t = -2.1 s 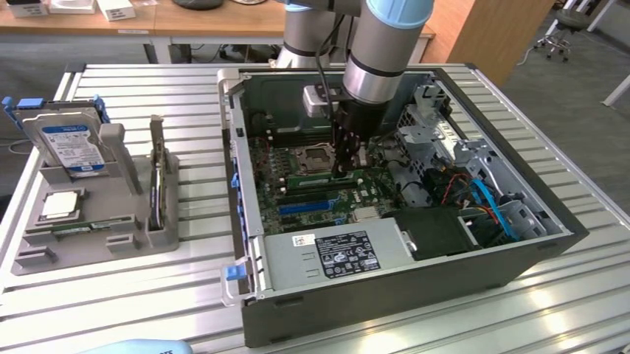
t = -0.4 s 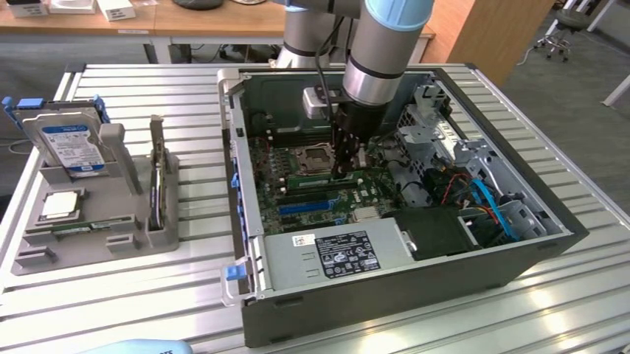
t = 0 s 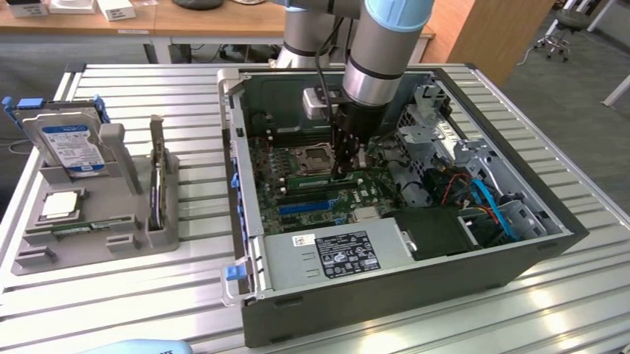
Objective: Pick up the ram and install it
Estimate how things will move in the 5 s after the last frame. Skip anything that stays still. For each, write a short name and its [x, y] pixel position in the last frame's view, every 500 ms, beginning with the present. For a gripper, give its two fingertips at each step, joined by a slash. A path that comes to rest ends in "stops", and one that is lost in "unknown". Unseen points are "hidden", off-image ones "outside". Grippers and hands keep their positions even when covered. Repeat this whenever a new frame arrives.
gripper: [337, 177]/[337, 178] [337, 178]/[337, 179] [337, 179]/[337, 179] [337, 179]/[337, 179] [336, 178]/[338, 181] [336, 176]/[338, 182] [336, 173]/[339, 180] [338, 167]/[341, 173] [340, 162]/[342, 168] stops

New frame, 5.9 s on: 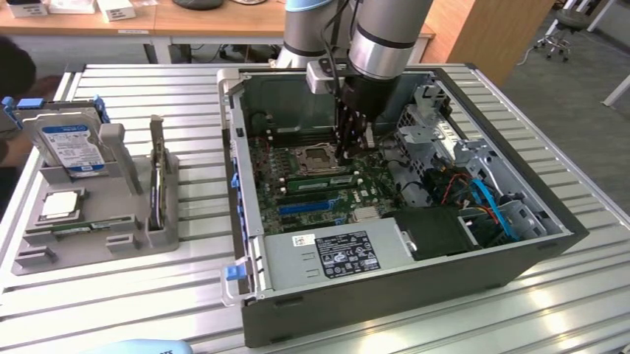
gripper: [341, 159]/[343, 165] [341, 161]/[342, 162] [342, 161]/[342, 162] [342, 161]/[342, 162] [343, 161]/[343, 161] [346, 160]/[346, 161] [348, 160]/[348, 160] [350, 159]/[350, 159] [351, 159]/[351, 159] stops

